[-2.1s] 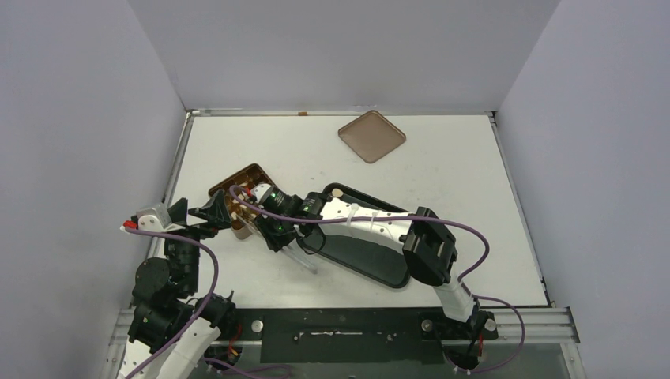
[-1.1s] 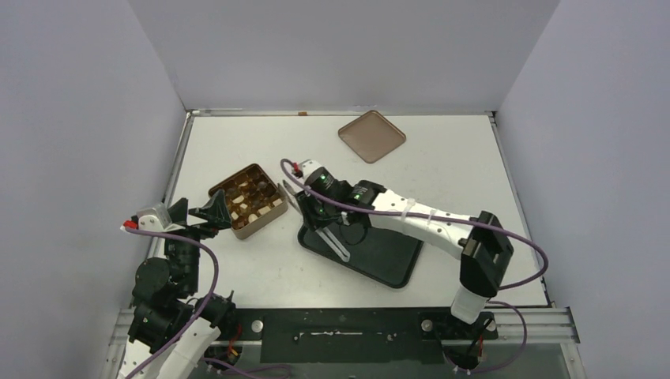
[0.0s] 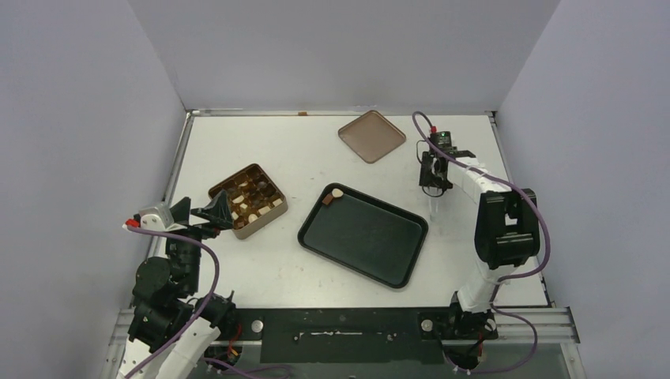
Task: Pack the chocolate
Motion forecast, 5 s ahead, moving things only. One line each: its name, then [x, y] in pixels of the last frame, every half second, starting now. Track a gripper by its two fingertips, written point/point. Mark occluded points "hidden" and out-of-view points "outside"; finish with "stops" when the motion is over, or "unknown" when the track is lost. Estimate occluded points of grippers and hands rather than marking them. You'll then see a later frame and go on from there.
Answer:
left gripper: [225, 191]/[232, 224] [225, 191]/[232, 224] [225, 191]/[232, 224] [225, 191]/[232, 224] [225, 191]/[232, 224] [225, 191]/[232, 224] [225, 191]/[232, 225] [225, 191]/[232, 226] [225, 192]/[232, 226] [227, 191]/[234, 225] [241, 189]/[245, 219]
right gripper: [426, 185]/[444, 185] [422, 178]/[442, 185] [417, 171]/[440, 184] [414, 162]/[437, 181] [410, 153]/[435, 174] [387, 145]/[406, 163] [382, 144]/[398, 161] [378, 147]/[391, 161] [378, 149]/[388, 160] [382, 153]/[390, 161] [383, 155]/[390, 161]

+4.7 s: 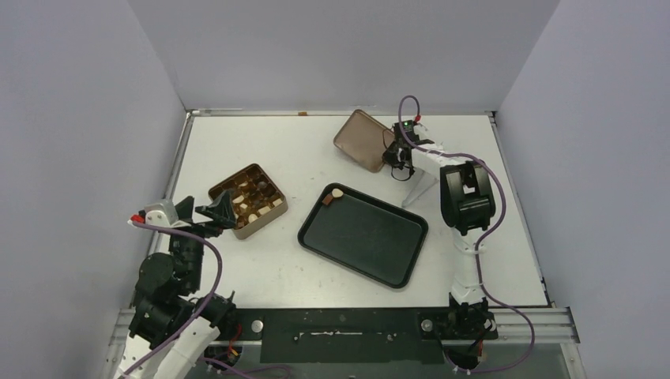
square bronze tin lid: [365, 140] [360, 135] [327, 166] [310, 184] [303, 189] [298, 194] [290, 197] [258, 175] [235, 163] [227, 162] [237, 175]
left gripper: [228, 191]/[236, 224] [250, 187]/[251, 216] [271, 186]/[262, 212] [281, 183]/[268, 208] [281, 184]/[268, 207] [277, 187]/[265, 209] [271, 188]/[260, 210] [249, 167]/[246, 188] [239, 167]/[233, 173] [250, 159]/[242, 168] [263, 169]/[256, 178]
right gripper: [384, 155]/[392, 162] [382, 155]/[388, 160] [355, 179]/[361, 184] [340, 193]/[346, 198] [334, 195]/[338, 202] [339, 186]/[342, 207] [345, 177]/[344, 210] [352, 166]/[337, 198] [370, 167]/[346, 197] [381, 168]/[355, 197] [389, 171]/[363, 198]

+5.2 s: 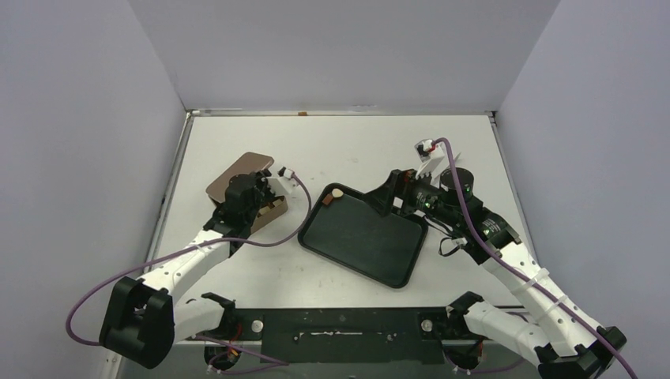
square bronze tin lid: [241, 180] [242, 185] [243, 187] [247, 190] [250, 192] [246, 188] stops
left gripper: [268, 173]/[261, 181] [271, 179]/[264, 187] [273, 183]/[266, 192] [277, 187]/[269, 195] [279, 186]/[266, 192] [272, 162]/[231, 155] [259, 153]/[213, 143] [242, 154]/[207, 151] [225, 155]/[202, 159] [233, 158]/[211, 163] [239, 162]/[217, 168]
right gripper: [392, 173]/[365, 198] [392, 173]/[365, 198] [394, 175]/[366, 199] [392, 174]/[366, 198] [389, 173]/[364, 198] [378, 172]/[355, 199] [353, 182]/[336, 209] [317, 203]/[311, 228] [281, 223]/[285, 246] [274, 221]/[279, 245] [273, 220]/[278, 243]

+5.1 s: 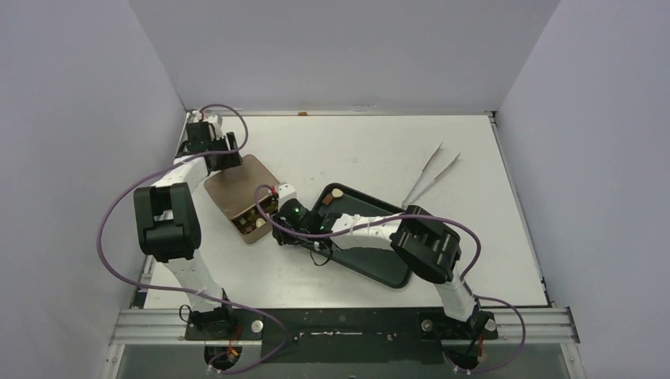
square bronze tin lid: [243, 186] [244, 188] [245, 189] [248, 194] stops
left gripper: [240, 162]/[218, 169] [238, 163]/[216, 171] [235, 164]/[213, 174] [238, 169]/[215, 178] [241, 177]/[218, 187] [242, 176]/[220, 186] [241, 174]/[218, 186] [234, 172]/[208, 184] [236, 174]/[208, 186] [225, 173]/[200, 188] [207, 176]/[187, 196]
right gripper: [272, 220]/[277, 243] [272, 220]/[277, 243] [272, 220]/[277, 243] [274, 216]/[280, 239] [275, 210]/[283, 235] [274, 209]/[282, 235] [278, 205]/[283, 231] [280, 206]/[285, 232] [279, 206]/[284, 231] [277, 200]/[284, 221] [277, 188]/[289, 201]

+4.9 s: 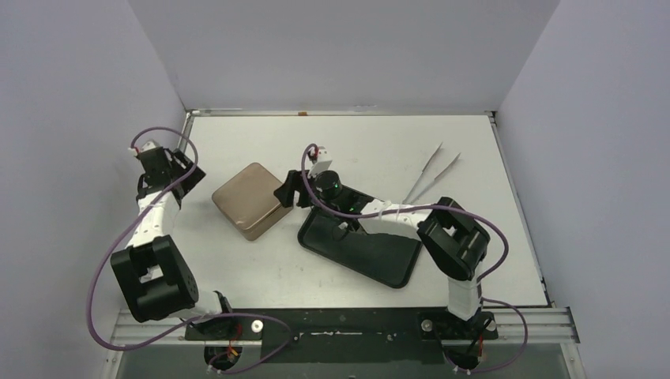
left gripper: [204, 174]/[185, 192] [215, 184]/[192, 208] [223, 191]/[202, 218] [223, 190]/[202, 217] [223, 188]/[201, 215] [222, 187]/[201, 214] [218, 176]/[197, 199] [220, 166]/[198, 184] [230, 164]/[204, 180] [233, 170]/[207, 183] [230, 175]/[205, 186]
right gripper: [274, 192]/[287, 206] [281, 180]/[292, 189] [273, 187]/[288, 194] [273, 189]/[288, 194] [273, 190]/[288, 194] [274, 188]/[288, 192] [274, 177]/[288, 182] [275, 174]/[289, 178] [277, 178]/[291, 182] stops

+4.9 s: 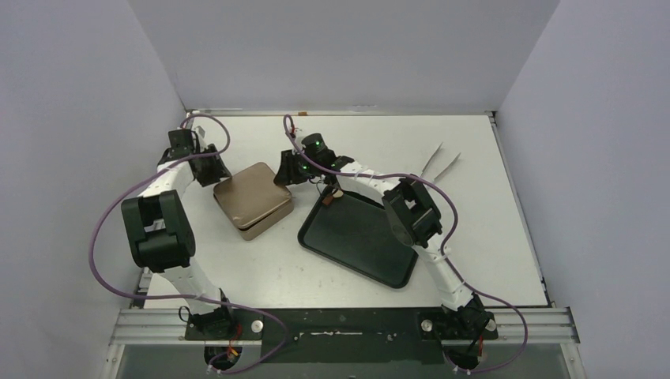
left gripper: [230, 175]/[205, 185] [229, 178]/[204, 188] [229, 181]/[204, 191] [233, 187]/[208, 197] [222, 183]/[199, 194] [224, 187]/[200, 196] [223, 197]/[201, 209] [227, 204]/[203, 218] [227, 206]/[205, 220] [231, 209]/[207, 223] [232, 210]/[208, 224]

